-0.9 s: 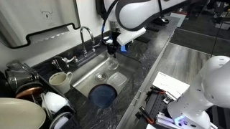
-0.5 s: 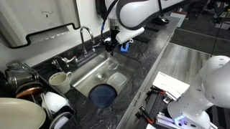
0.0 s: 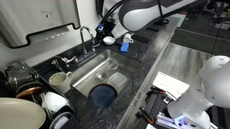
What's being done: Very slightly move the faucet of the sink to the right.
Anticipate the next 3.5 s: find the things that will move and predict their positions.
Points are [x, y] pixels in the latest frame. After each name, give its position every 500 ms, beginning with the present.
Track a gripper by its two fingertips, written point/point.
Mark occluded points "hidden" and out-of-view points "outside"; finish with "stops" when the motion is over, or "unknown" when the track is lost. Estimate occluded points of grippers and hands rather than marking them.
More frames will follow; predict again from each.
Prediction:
robot gripper: [97, 43]/[98, 42] [94, 42]/[95, 41] [92, 39]/[94, 38] [91, 38]/[93, 37] [91, 37]/[93, 36] [93, 36]/[94, 35] [91, 38]/[92, 37] [88, 41]/[90, 40]

